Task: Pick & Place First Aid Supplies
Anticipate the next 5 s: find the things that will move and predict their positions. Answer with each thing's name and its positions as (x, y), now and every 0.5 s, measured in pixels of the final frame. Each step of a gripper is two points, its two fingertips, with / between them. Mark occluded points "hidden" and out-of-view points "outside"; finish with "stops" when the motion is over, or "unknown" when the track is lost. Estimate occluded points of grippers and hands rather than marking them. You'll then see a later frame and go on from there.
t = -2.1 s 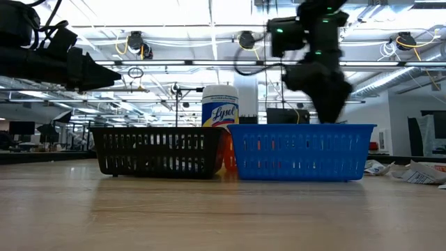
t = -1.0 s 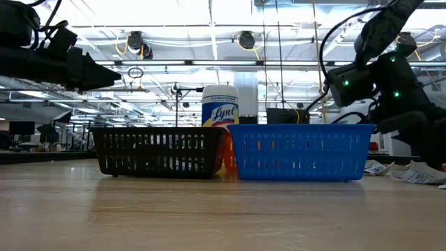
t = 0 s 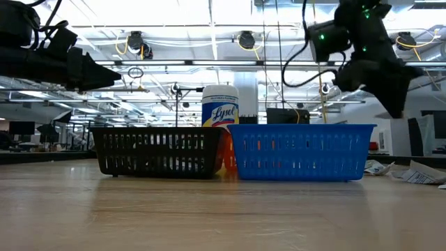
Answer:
white and red bandage packet: (391, 115) (332, 110) (263, 85) (248, 124) hidden hidden hidden hidden hidden hidden hidden
white bandage packet: hidden hidden hidden hidden hidden hidden hidden hidden hidden (442, 166) (418, 125)
robot's right gripper: (397, 113)/(397, 113) (339, 106)/(339, 106) (269, 88)/(269, 88) (253, 127)/(253, 127) (243, 136)/(253, 136) (281, 120)/(292, 118) (356, 126)/(369, 124) (430, 135)/outside outside outside (415, 115)/(415, 115)

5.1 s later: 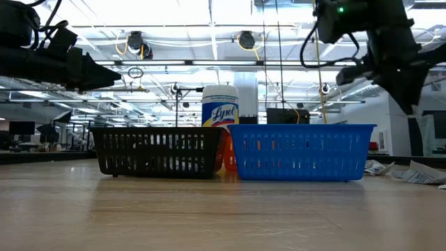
white bandage packet: (412, 114) (319, 116) (249, 107) hidden hidden hidden hidden hidden hidden hidden hidden
white printed bandage packet: (374, 166) (374, 166) (374, 166) (374, 166) (374, 166) (374, 166) (374, 166) (374, 166) (374, 166) (363, 155) (347, 136)
robot's right gripper: (407, 109)/(408, 109) (321, 116)/(321, 116) (255, 108)/(255, 108) (264, 143)/(264, 143) (253, 149)/(262, 150) (245, 118)/(258, 121) (275, 122)/(286, 124) (337, 136)/(352, 135) (362, 152)/(378, 151) (361, 163)/(371, 163) (366, 149)/(366, 149)

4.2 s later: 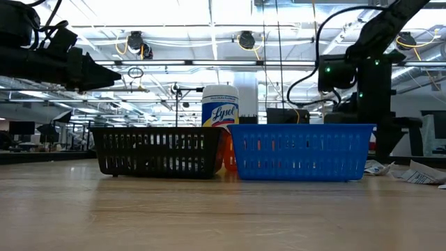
white printed bandage packet: (374, 166) (357, 147) (340, 128) (323, 109) hidden hidden hidden hidden hidden hidden hidden
robot's right gripper: (358, 160)/(375, 159) (367, 162)/(368, 162) (367, 135)/(367, 135) (320, 106)/(320, 106) (267, 100)/(267, 100) (255, 137)/(256, 137) (239, 137)/(250, 139) (237, 121)/(251, 125) (266, 124)/(280, 127) (335, 141)/(348, 141) (343, 152)/(356, 153)

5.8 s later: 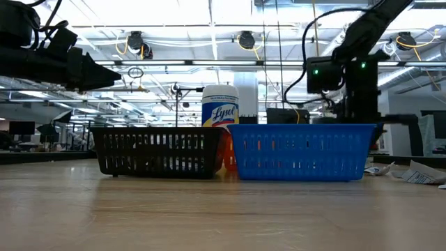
small white bandage packet: hidden hidden hidden (252, 97) (253, 122) hidden hidden hidden hidden hidden hidden
robot's right gripper: (356, 157)/(356, 157) (361, 126)/(361, 126) (316, 112)/(316, 112) (256, 98)/(256, 98) (249, 133)/(249, 133) (239, 141)/(241, 142) (232, 139)/(248, 141) (233, 117)/(247, 121) (258, 120)/(270, 122) (308, 134)/(321, 133) (311, 142)/(325, 142)

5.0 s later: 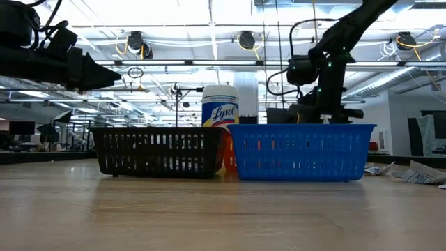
robot's right gripper: (311, 142)/(325, 142) (320, 161)/(333, 161) (329, 155)/(330, 155) (342, 130)/(342, 130) (298, 116)/(298, 116) (254, 120)/(254, 120) (248, 143)/(249, 143) (246, 138)/(258, 140) (267, 119)/(273, 122) (316, 131)/(321, 129) (332, 143)/(337, 141)

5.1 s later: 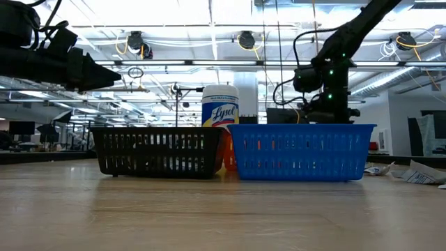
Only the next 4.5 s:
robot's right gripper: (330, 145)/(335, 143) (332, 160)/(336, 159) (314, 133)/(314, 133) (314, 117)/(314, 117) (306, 116)/(306, 116) (316, 113)/(316, 113) (293, 150)/(293, 150) (281, 148)/(297, 154) (300, 128)/(306, 136) (300, 107)/(299, 115)

